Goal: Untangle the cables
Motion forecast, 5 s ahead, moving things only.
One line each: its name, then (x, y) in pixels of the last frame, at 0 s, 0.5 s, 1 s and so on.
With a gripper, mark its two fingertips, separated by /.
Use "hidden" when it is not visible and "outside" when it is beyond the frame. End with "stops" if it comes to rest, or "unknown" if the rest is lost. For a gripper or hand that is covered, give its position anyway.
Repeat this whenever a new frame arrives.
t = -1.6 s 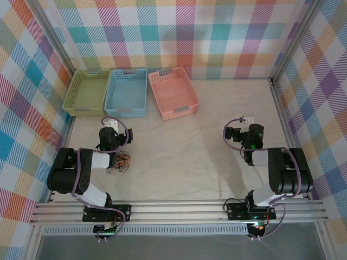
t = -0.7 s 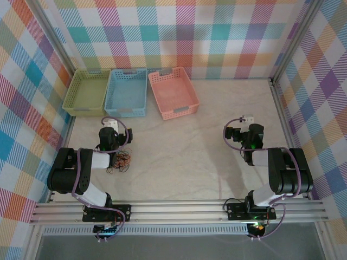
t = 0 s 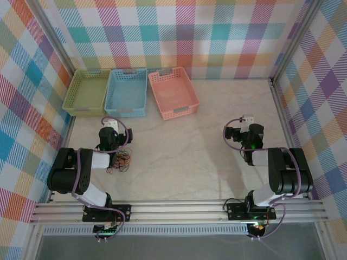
green plastic basket: (88, 93) (88, 93) (88, 93) (88, 93) (88, 93) (86, 92) (85, 92) (86, 92) (88, 93) (95, 94) (111, 93)
blue plastic basket: (127, 93) (127, 93) (127, 93) (127, 93) (127, 93) (130, 93) (130, 93) (130, 93) (130, 93) (134, 93) (151, 96)
pink plastic basket: (173, 93) (173, 93) (173, 93) (173, 93) (173, 93) (173, 93) (173, 93) (173, 93) (173, 93) (176, 93) (190, 93)
robot's left gripper: (110, 131)/(128, 129) (107, 129)/(125, 127) (92, 89)/(110, 80) (94, 98)/(107, 91) (99, 97)/(112, 92) (109, 100)/(120, 97) (99, 95)/(113, 91) (100, 95)/(115, 89) (103, 100)/(115, 95) (115, 100)/(121, 98) (132, 99)/(133, 99)
robot's right gripper: (228, 126)/(245, 125) (229, 125)/(247, 125) (234, 112)/(249, 115) (219, 126)/(232, 129) (217, 126)/(230, 129) (216, 126)/(230, 129) (216, 127)/(229, 129) (215, 128)/(229, 130) stops

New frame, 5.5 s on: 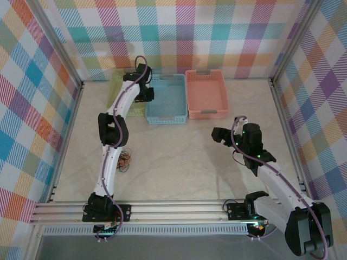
green cable: (117, 155) (117, 155) (117, 155) (117, 155) (117, 155) (117, 155) (117, 155) (117, 155) (126, 154) (160, 150) (178, 147)
orange cable: (118, 159) (118, 159) (118, 159) (118, 159) (118, 159) (118, 160) (118, 160) (119, 160) (128, 159) (160, 154) (177, 154)
black cable: (118, 162) (118, 162) (118, 162) (118, 162) (118, 162) (119, 163) (119, 163) (119, 163) (128, 161) (159, 156) (174, 157)
robot's left gripper: (148, 101)/(149, 101) (149, 103)/(160, 102) (133, 95)/(149, 92) (104, 146)/(121, 138) (87, 154)/(105, 142) (86, 155)/(103, 142) (94, 159)/(110, 146) (106, 166)/(121, 154) (121, 163)/(133, 156) (164, 156)/(169, 156) (170, 159)/(181, 158)
robot's right gripper: (214, 130)/(227, 132) (213, 130)/(227, 133) (212, 131)/(225, 132) (177, 140)/(188, 136) (124, 159)/(136, 155) (113, 158)/(126, 154) (125, 162)/(140, 158) (156, 151)/(170, 148) (171, 146)/(185, 142) (186, 138)/(200, 136) (191, 138)/(205, 136)

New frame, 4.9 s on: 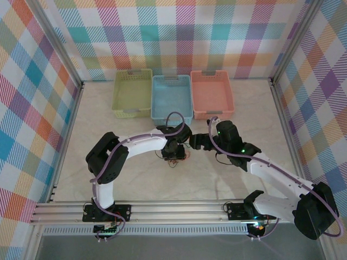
robot's left gripper: (172, 158)/(180, 158) (165, 155)/(182, 155) (158, 155)/(173, 154) (161, 150)/(173, 148) (162, 150)/(174, 148) (158, 133)/(169, 131) (155, 130)/(166, 127) (149, 133)/(160, 129) (152, 130)/(162, 126) (154, 130)/(164, 128) (153, 131)/(164, 129)
robot's right gripper: (191, 137)/(206, 136) (193, 134)/(207, 133) (188, 140)/(201, 139) (182, 142)/(193, 142) (182, 143)/(192, 144) (183, 136)/(192, 138) (186, 135)/(196, 136) (188, 137)/(198, 137) (188, 136)/(198, 136) (183, 141)/(191, 139) (177, 147)/(185, 144)

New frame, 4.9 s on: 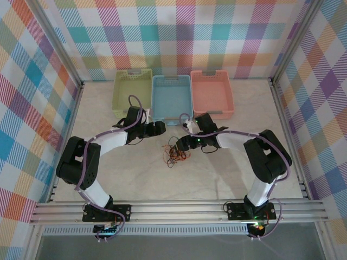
green cable: (178, 146) (179, 142) (180, 140) (180, 139) (180, 139) (181, 136) (180, 134) (180, 133) (180, 134) (181, 133) (184, 131)
orange cable: (177, 154) (179, 152) (180, 151) (180, 151) (180, 151) (181, 149) stops
black cable: (174, 156) (175, 153) (175, 152) (175, 152) (175, 151) (176, 150) stops
robot's left gripper: (154, 131)/(165, 129) (154, 131)/(165, 129) (162, 129)/(172, 128) (172, 132)/(180, 133) (176, 134)/(177, 134) (174, 132)/(174, 132) (174, 128)/(174, 128) (174, 129)/(174, 129) (174, 129)/(174, 129) (174, 130)/(174, 130) (177, 130)/(177, 130)
robot's right gripper: (177, 146)/(185, 143) (183, 145)/(184, 144) (185, 141)/(186, 141) (185, 141)/(185, 140) (185, 140)/(186, 140) (186, 140)/(195, 136) (186, 137)/(194, 132) (185, 133)/(191, 128) (187, 138)/(193, 134) (191, 133)/(191, 132) (199, 122)/(200, 122)

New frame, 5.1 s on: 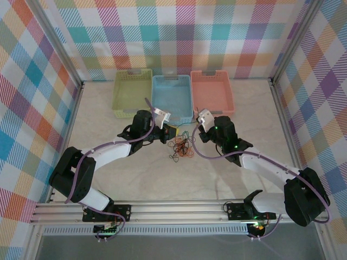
robot's right gripper: (200, 122)/(200, 121) (196, 122)/(208, 113) (190, 115)/(202, 110) (185, 120)/(194, 118) (185, 123)/(192, 122) (185, 123)/(190, 122) (188, 117)/(188, 117) (200, 93)/(200, 93) (205, 93)/(205, 93) (195, 104)/(206, 99) (183, 136)/(188, 131)

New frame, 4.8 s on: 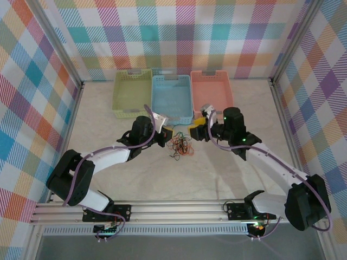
green cable: (183, 130) (181, 127) (180, 127) (179, 126) stops
orange cable: (182, 148) (180, 146) (179, 146) (179, 145) (178, 145) (177, 145) stops
robot's left gripper: (173, 132)/(174, 132) (170, 129)/(170, 129) (168, 128)/(168, 128) (168, 128)/(168, 128) (168, 128)/(168, 128) (166, 128)/(166, 128) (163, 127)/(163, 128) stops
robot's right gripper: (188, 128)/(194, 123) (181, 141)/(184, 138) (174, 142)/(179, 138) (171, 136)/(177, 134) (173, 133)/(175, 133) (179, 136)/(179, 136) (182, 141)/(182, 141) (186, 136)/(187, 135) (184, 147)/(184, 146) (185, 152)/(185, 152) (188, 153)/(186, 143)

